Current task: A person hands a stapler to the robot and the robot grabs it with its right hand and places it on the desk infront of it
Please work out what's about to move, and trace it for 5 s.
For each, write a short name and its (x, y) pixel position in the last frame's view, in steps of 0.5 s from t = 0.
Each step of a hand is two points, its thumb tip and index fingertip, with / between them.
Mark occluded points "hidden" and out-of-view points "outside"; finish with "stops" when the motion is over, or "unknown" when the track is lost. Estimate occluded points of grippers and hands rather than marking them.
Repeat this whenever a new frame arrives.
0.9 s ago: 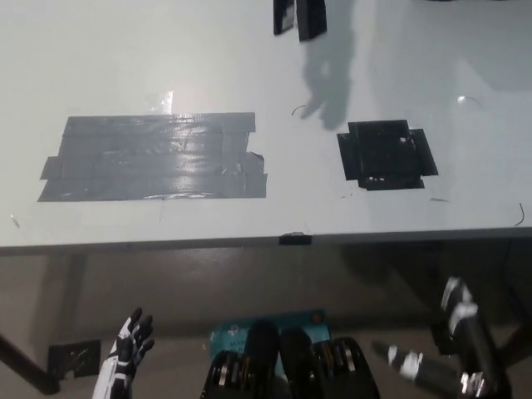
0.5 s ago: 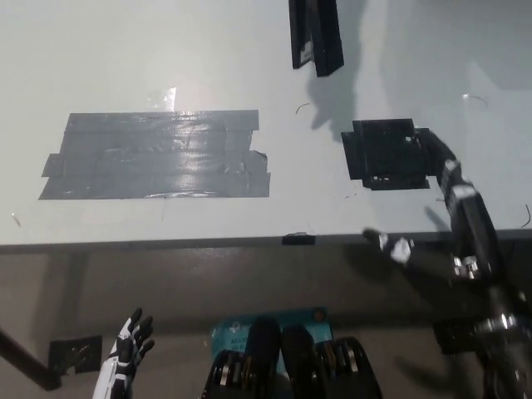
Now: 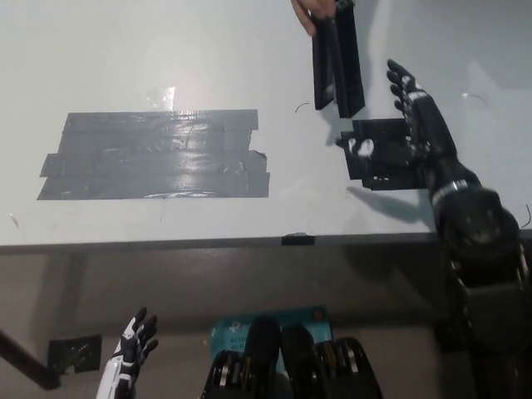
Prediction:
black stapler: (337, 58) (343, 65) (349, 68) (355, 70) (357, 74) (333, 144) (330, 174) (319, 198) (319, 198) (319, 198) (313, 198)
left robot hand: (157, 341)/(145, 308) (162, 341)/(151, 308) (169, 341)/(157, 307) (172, 340)/(159, 305) (174, 335)/(160, 299) (178, 334)/(164, 296) (184, 332)/(174, 292) (188, 324)/(190, 298) (191, 324)/(197, 305) (190, 312)/(187, 279) (187, 309)/(178, 272)
right robot hand: (337, 142)/(389, 61) (314, 110)/(363, 35) (308, 114)/(360, 52) (326, 89)/(363, 54) (337, 86)/(363, 48) (321, 158)/(332, 115) (313, 192)/(320, 142) (307, 199)/(293, 131) (305, 170)/(303, 86) (372, 146)/(388, 16) (385, 325)/(436, 230)
human hand: (353, 3)/(332, 16) (357, 7)/(336, 20) (359, 15)/(342, 31) (363, 18)/(343, 31) outside outside outside outside outside outside outside

